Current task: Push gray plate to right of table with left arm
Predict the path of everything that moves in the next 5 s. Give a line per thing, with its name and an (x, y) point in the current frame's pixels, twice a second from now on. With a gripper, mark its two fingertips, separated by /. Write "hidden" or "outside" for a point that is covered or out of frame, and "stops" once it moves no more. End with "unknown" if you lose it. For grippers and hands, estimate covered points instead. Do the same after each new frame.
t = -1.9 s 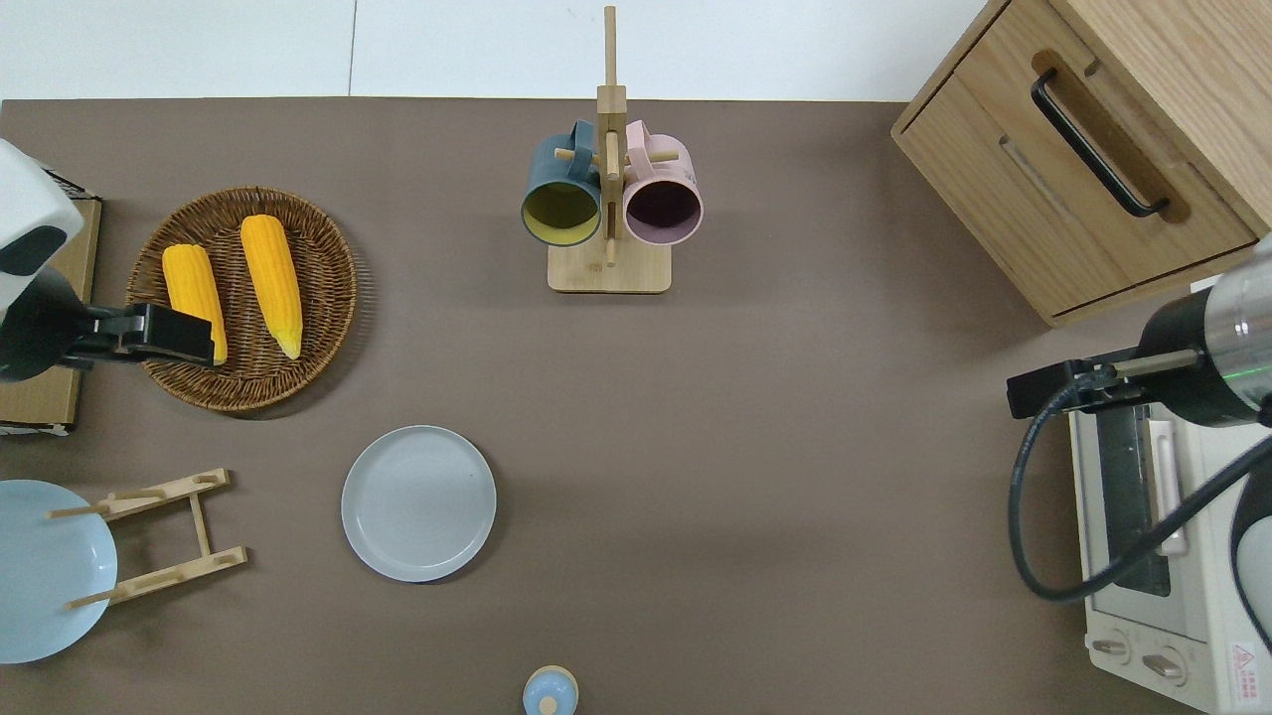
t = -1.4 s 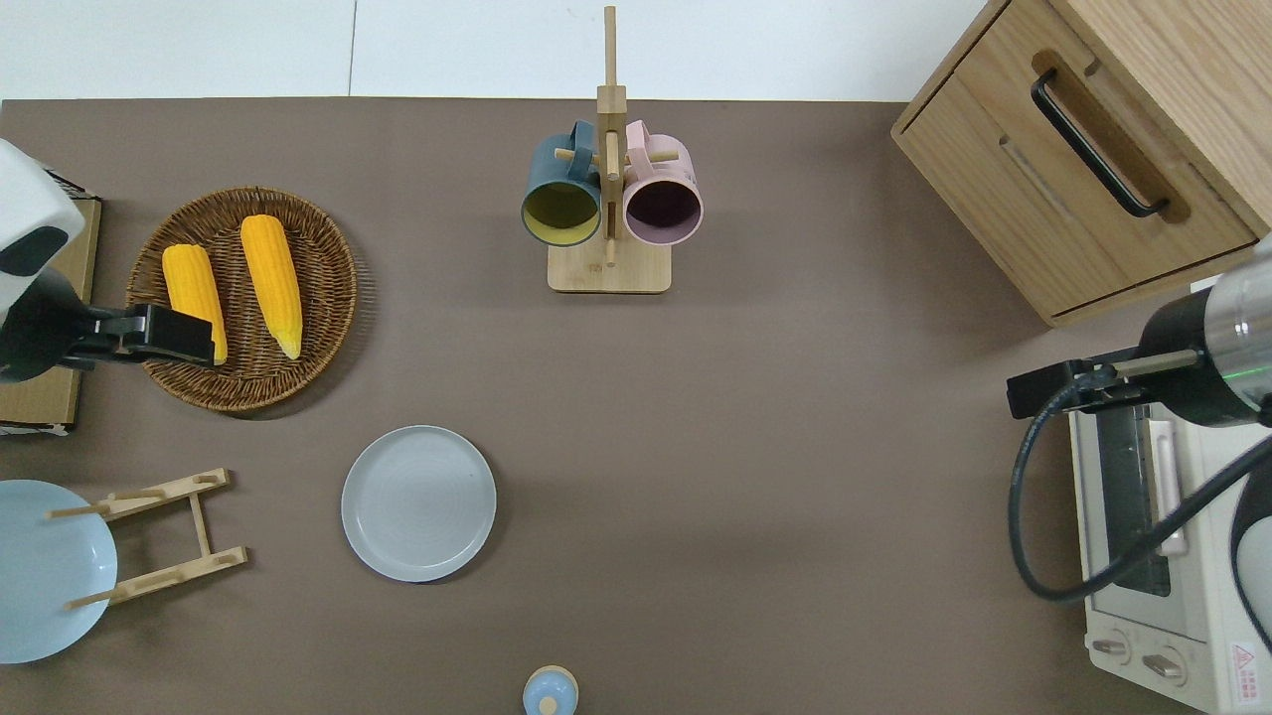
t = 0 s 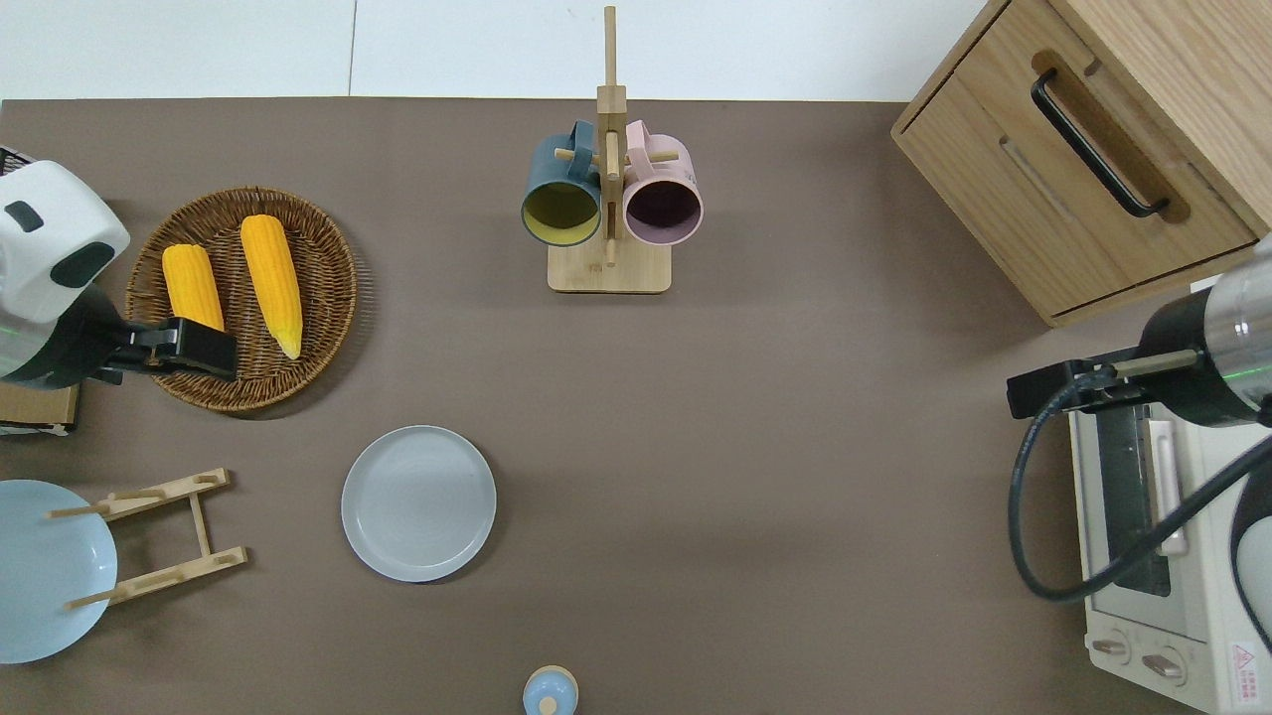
robot's left gripper: (239, 374)/(135, 376) (267, 376)/(170, 377) (281, 384)/(187, 385) (293, 400)/(203, 401) (303, 424)/(218, 424) (320, 442)/(239, 442) (333, 453)/(255, 453) (342, 468)/(266, 468) (349, 476)/(275, 476) (366, 480)/(294, 480) (369, 479)/(301, 480)

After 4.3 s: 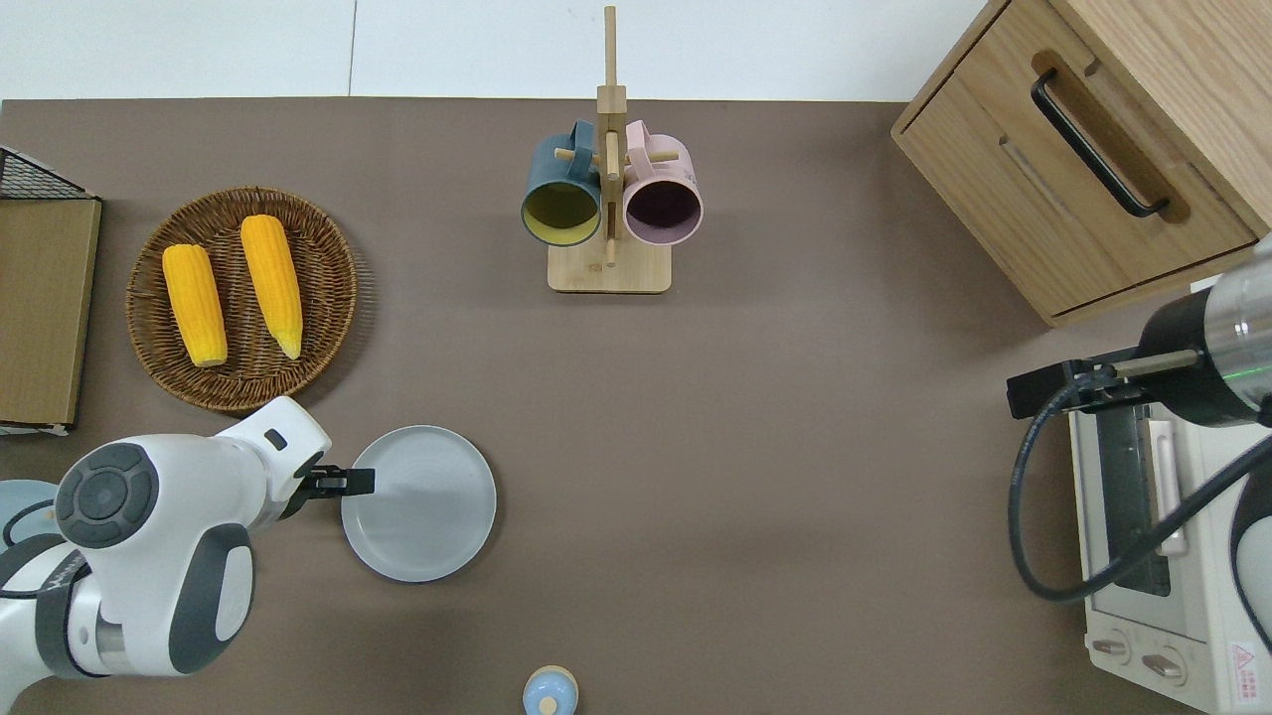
gray plate: (419, 503) (419, 503) (419, 503) (419, 503) (418, 496) (425, 479) (454, 481) (485, 484) (521, 487) (582, 490) (627, 486)
robot's left gripper: (359, 478)/(286, 479) (368, 479)/(298, 479) (368, 480)/(308, 480) (363, 481)/(321, 481) (349, 481)/(342, 481) (351, 480)/(348, 480) (383, 483)/(380, 483) (427, 491)/(424, 492) (468, 499)/(465, 500) (511, 503)/(509, 504) (555, 503)/(552, 504)

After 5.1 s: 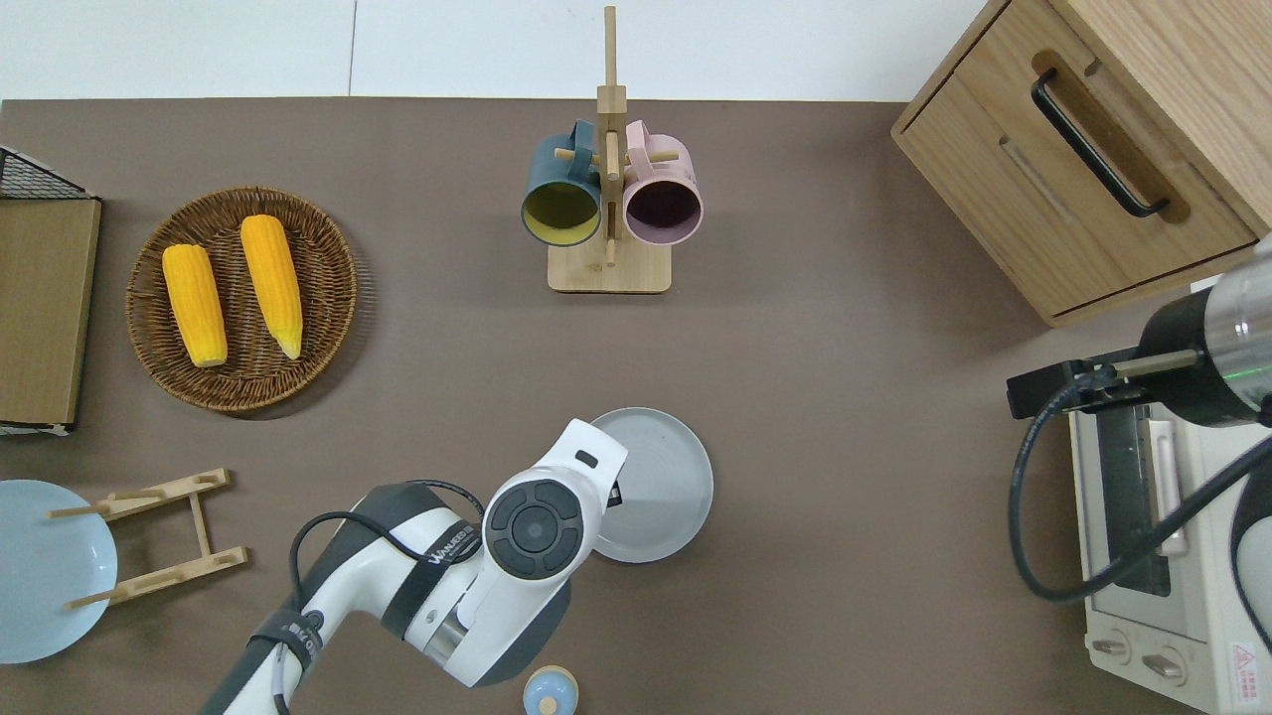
gray plate: (638, 485) (671, 479) (697, 475) (717, 474) (763, 474) (788, 474) stops
robot's left gripper: (565, 501)/(562, 502) (601, 496)/(599, 497) (639, 497)/(637, 497) (671, 495)/(669, 496) (694, 496)/(692, 497) (720, 498)/(717, 498) (726, 492)/(723, 493) (738, 488)/(705, 498) (749, 475)/(692, 493) (733, 457)/(665, 478) (641, 407)/(561, 425)

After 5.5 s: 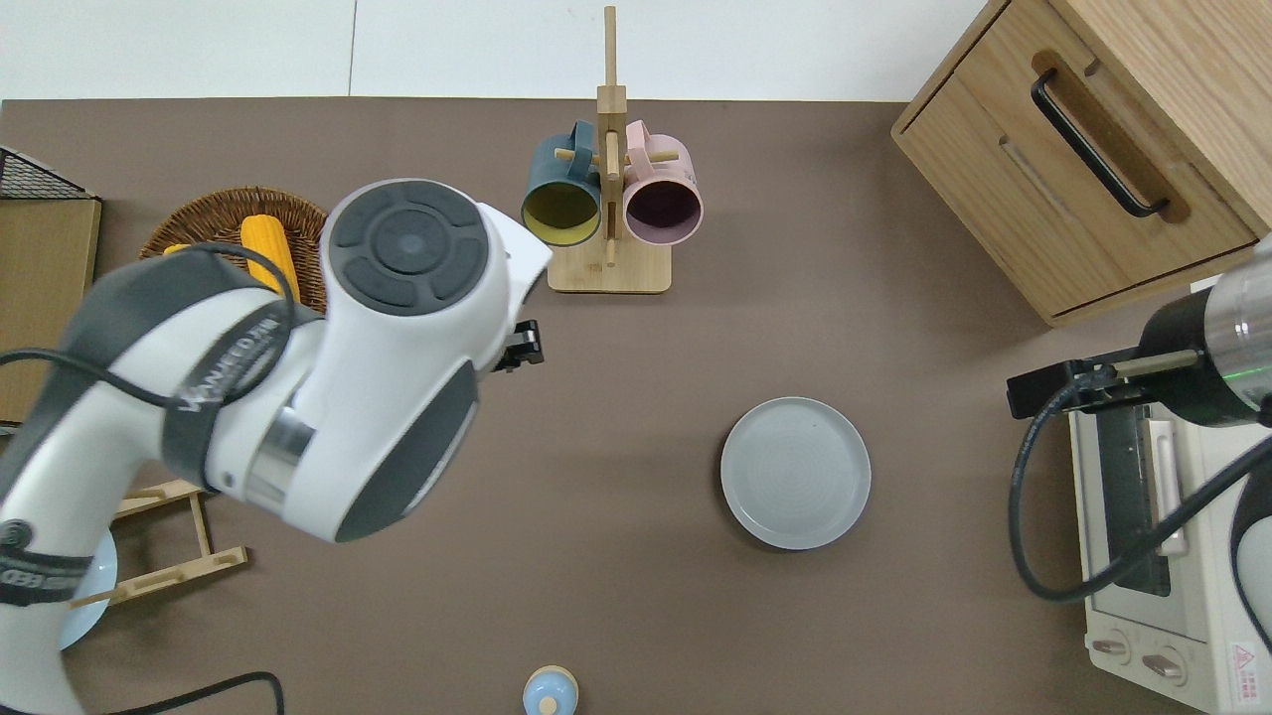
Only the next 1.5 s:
robot's left gripper: (457, 353)/(360, 366) (265, 335)/(154, 349) (227, 356)/(118, 366) (217, 354)/(109, 358)

